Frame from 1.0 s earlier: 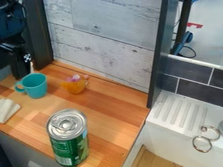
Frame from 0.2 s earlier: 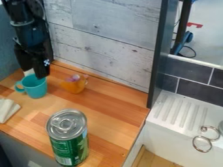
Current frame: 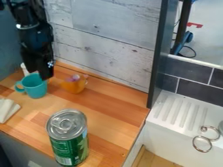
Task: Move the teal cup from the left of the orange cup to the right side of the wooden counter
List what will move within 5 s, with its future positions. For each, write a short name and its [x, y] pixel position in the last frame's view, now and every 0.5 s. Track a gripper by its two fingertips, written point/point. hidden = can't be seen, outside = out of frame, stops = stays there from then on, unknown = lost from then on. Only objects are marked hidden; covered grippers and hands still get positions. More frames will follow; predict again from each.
teal cup: [33, 86] [33, 86] [33, 86] [33, 85] [33, 76] [57, 72] [90, 79] [109, 96] [114, 101] [116, 102] [118, 104]
black robot gripper: [32, 72]/[47, 79] [37, 80]/[50, 86] [36, 84]/[49, 90] [38, 88]/[45, 93] [38, 80]/[43, 84] [63, 75]/[68, 79] [95, 84]/[100, 88] [113, 101]/[117, 105] [111, 100]/[118, 105] [98, 85]/[110, 93] [85, 71]/[101, 81]

